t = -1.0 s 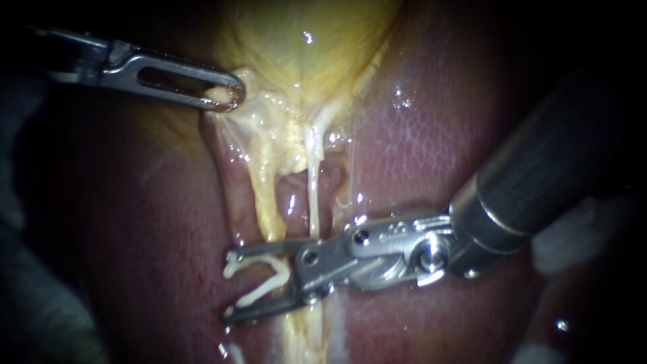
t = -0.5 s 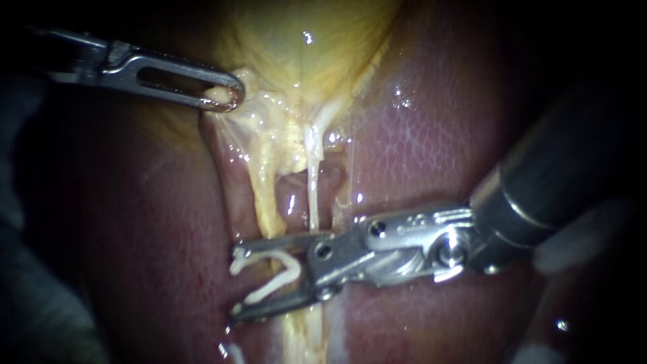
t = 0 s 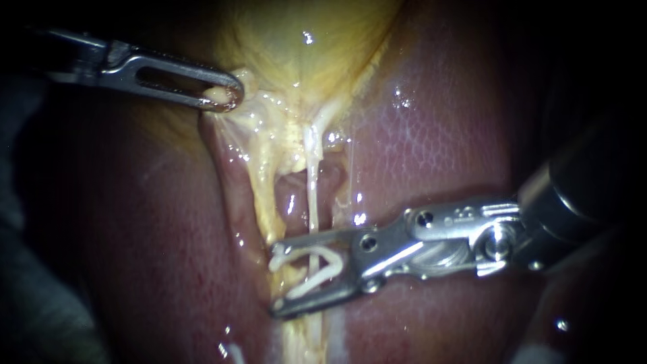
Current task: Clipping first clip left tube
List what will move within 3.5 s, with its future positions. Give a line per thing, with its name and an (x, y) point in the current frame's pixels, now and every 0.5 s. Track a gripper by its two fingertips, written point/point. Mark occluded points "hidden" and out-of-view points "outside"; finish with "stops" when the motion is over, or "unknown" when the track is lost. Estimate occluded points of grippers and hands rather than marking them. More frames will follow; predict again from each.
white surgical clip: (307, 268) (326, 251) (308, 251) (290, 252) (273, 261) (264, 276) (261, 282) (259, 286)
right gripper: (273, 249)/(275, 310) (294, 235)/(291, 288) (277, 236)/(274, 287) (259, 238)/(256, 285) (242, 247)/(240, 293) (231, 264)/(229, 306) (225, 277)/(225, 304) (221, 287)/(221, 302)

